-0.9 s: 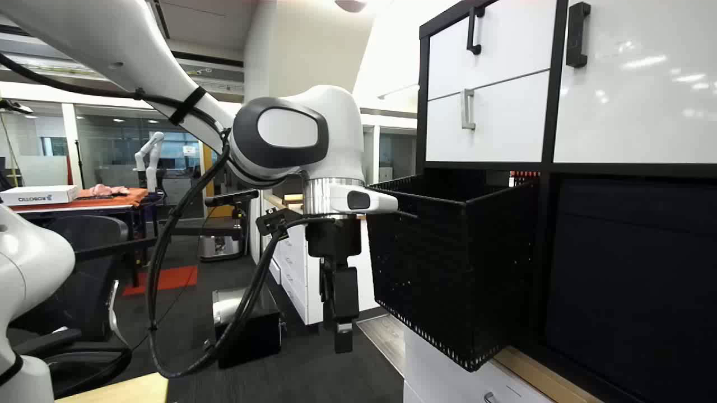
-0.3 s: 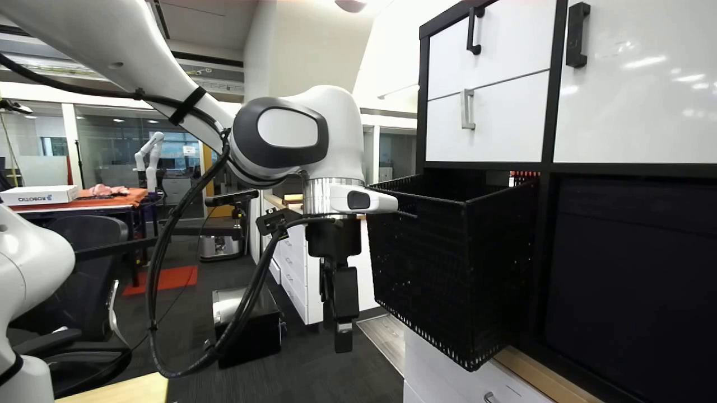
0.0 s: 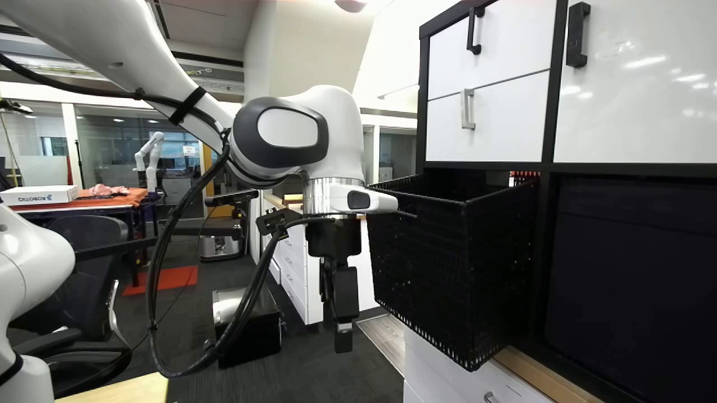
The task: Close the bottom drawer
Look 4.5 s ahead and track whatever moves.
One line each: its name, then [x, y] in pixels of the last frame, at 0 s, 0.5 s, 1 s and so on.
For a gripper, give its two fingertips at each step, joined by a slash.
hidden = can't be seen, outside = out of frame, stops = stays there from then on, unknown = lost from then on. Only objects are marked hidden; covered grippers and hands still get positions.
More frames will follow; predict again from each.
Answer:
black mesh basket drawer: [454, 264] [454, 264] [454, 264] [454, 264] [454, 264] [461, 260] [468, 256] [476, 252] stops
black robot gripper: [344, 353]/[334, 331] [344, 353]/[334, 331] [344, 353]/[334, 331] [354, 326]/[343, 309] [393, 287]/[378, 278] [421, 274]/[404, 267] [450, 261]/[431, 256] [474, 251]/[454, 248] [485, 252]/[465, 249] [467, 264]/[449, 259]

